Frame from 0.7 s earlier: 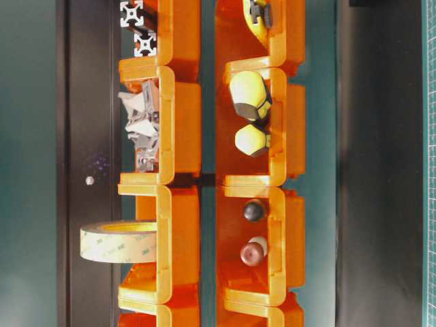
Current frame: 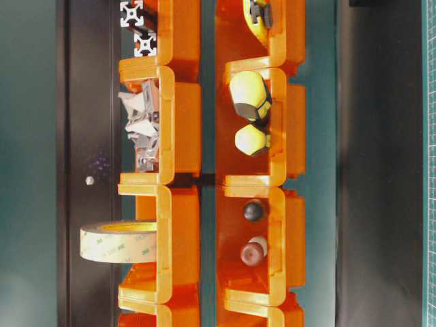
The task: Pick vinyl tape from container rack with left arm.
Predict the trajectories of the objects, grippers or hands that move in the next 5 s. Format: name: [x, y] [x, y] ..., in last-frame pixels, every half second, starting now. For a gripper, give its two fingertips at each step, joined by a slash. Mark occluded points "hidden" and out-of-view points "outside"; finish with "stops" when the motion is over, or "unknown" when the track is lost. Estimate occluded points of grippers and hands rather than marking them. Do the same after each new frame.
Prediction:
red vinyl tape roll: [142, 324] [142, 324] [142, 324] [141, 324] [140, 324] [139, 324] [128, 325] [81, 325] hidden hidden [210, 264]

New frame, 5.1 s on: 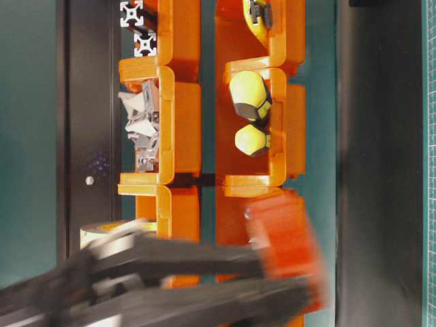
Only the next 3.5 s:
red vinyl tape roll: [286, 253] [372, 243] hidden hidden hidden hidden hidden hidden
black robot gripper: [290, 266]/[312, 292] [384, 255]/[405, 278] [365, 233]/[407, 282] [356, 225]/[412, 295] [234, 277]/[288, 322] outside outside outside

